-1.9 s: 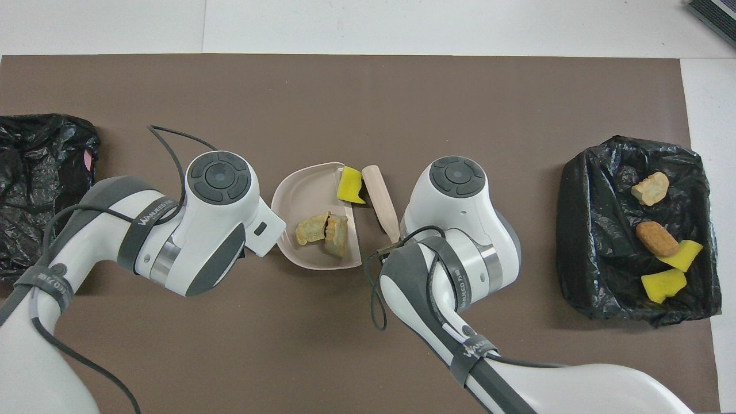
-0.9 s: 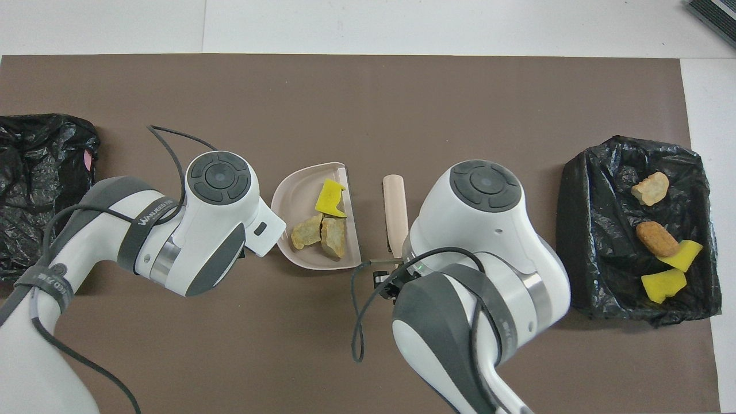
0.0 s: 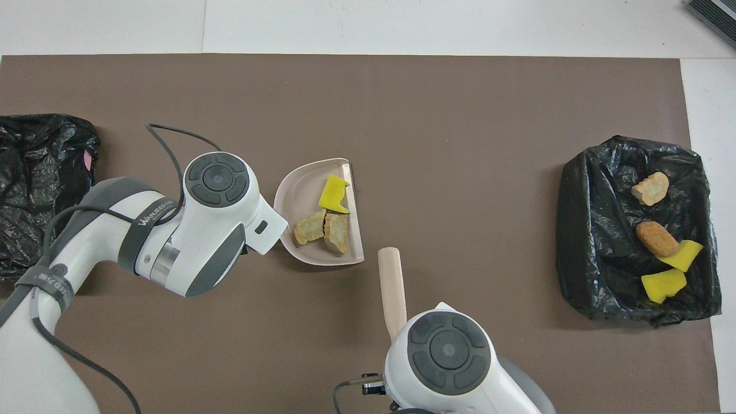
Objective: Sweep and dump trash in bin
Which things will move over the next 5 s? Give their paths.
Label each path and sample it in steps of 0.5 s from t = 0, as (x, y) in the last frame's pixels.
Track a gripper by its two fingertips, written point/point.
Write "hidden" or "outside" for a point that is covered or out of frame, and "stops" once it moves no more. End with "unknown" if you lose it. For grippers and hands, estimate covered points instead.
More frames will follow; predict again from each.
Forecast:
beige dustpan: (311, 214) (305, 207) (255, 182) (170, 178) (78, 193) (11, 212) (2, 200) (1, 184) hidden hidden (8, 192)
beige hand brush: (397, 331) (388, 335) (373, 340) (364, 345) stops
yellow sponge scrap: (335, 193) (332, 188) (286, 161) (205, 157) (114, 172) (34, 195) (2, 190) hidden (1, 175) hidden hidden
larger bread chunk: (337, 232) (334, 227) (286, 204) (201, 204) (105, 221) (23, 242) (0, 228) hidden (23, 223) (23, 223) hidden
smaller bread chunk: (309, 228) (306, 221) (257, 198) (171, 196) (76, 209) (3, 229) hidden hidden (3, 207) hidden hidden
robot's left gripper: (238, 229)/(236, 215) (234, 221)/(233, 207) (181, 197)/(180, 182) (84, 189)/(85, 173) outside outside outside outside outside outside outside
robot's right gripper: (410, 385)/(395, 386) (400, 385)/(385, 387) (384, 391)/(370, 392) (372, 395)/(359, 396) (372, 396)/(359, 397) (373, 395)/(360, 396) (379, 391)/(356, 393) (385, 386)/(344, 389) (383, 356)/(337, 357) (391, 320)/(344, 318) (443, 265)/(396, 259)

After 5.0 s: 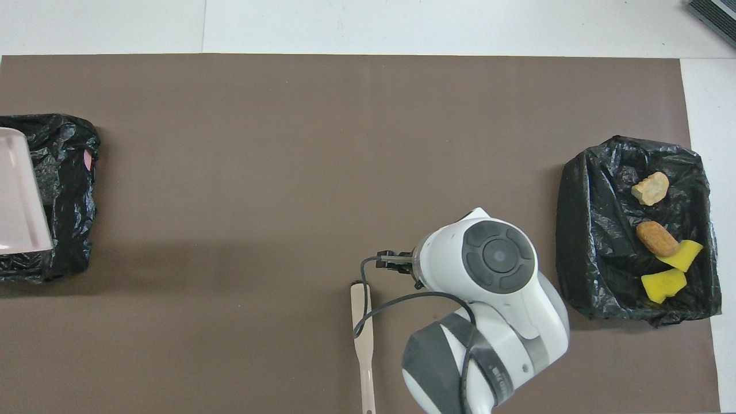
beige dustpan: (3, 193) (71, 172) (163, 148) (238, 147) (299, 147) (336, 148) (345, 165) stops
robot's left gripper: outside outside (100, 209)/(85, 198) (209, 215)/(191, 210) (300, 218)/(284, 216) (343, 210)/(329, 210) (352, 221)/(336, 221) (343, 201)/(297, 206) (249, 165)/(197, 171) (162, 172)/(104, 169) (83, 197)/(18, 190)
robot's right gripper: (438, 268)/(391, 263) (510, 220)/(462, 217) (599, 203)/(544, 198) (649, 206)/(586, 199) outside/(692, 212) outside/(701, 210) outside/(695, 209) outside/(690, 217) stops

